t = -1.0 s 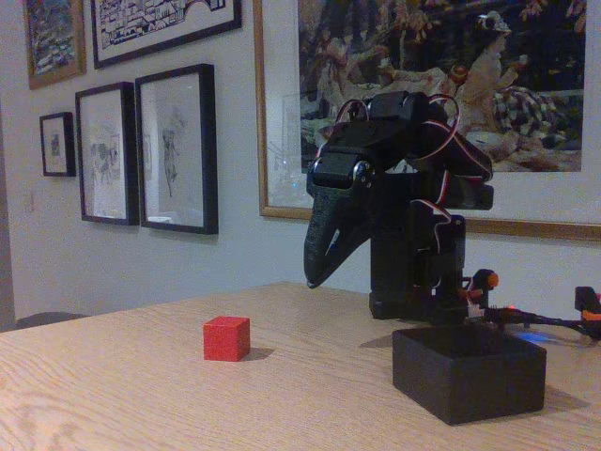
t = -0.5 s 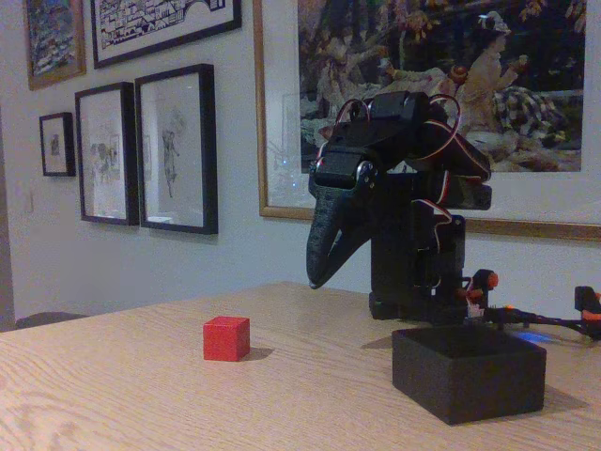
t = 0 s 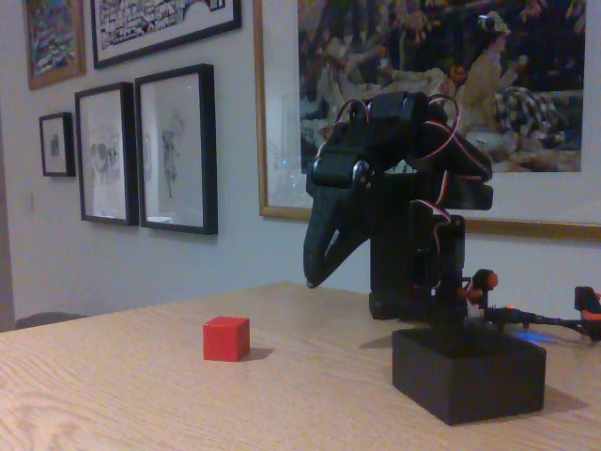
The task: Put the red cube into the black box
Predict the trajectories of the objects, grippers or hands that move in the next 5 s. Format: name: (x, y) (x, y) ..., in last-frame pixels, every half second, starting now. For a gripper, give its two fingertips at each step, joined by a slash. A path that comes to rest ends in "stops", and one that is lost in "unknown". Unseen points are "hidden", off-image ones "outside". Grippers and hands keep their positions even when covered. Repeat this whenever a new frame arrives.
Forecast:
red cube: (226, 338) (226, 338) (226, 338) (226, 338) (226, 338) (226, 338) (226, 339) (226, 340) (227, 329) (249, 297) (378, 215)
black robot gripper: (310, 287)/(316, 285) (307, 285)/(313, 283) (299, 259)/(304, 257) (278, 270)/(287, 266) (258, 280)/(271, 275) (235, 299)/(253, 291) (220, 319)/(242, 307) (214, 333)/(239, 318) (216, 331)/(240, 315) (243, 303)/(260, 289) (387, 215)/(372, 208)

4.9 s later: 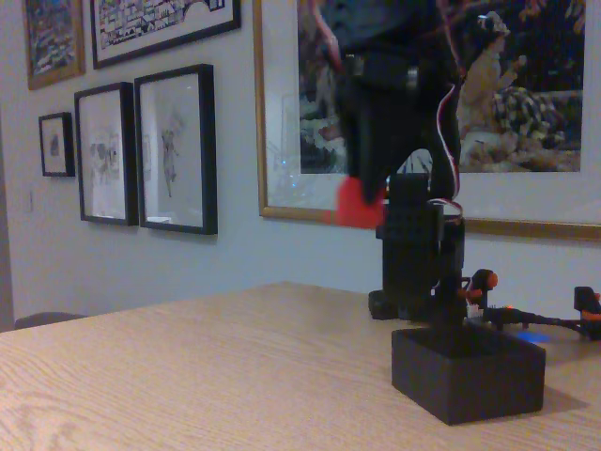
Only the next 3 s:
red cube: (362, 202) (442, 265) (470, 308) (459, 346) (447, 367) stops
black robot gripper: (369, 202)/(358, 195) (460, 268)/(428, 261) (491, 313)/(452, 304) (486, 322)/(446, 316) (457, 297)/(424, 298) (317, 217)/(321, 213) (291, 282)/(297, 279)

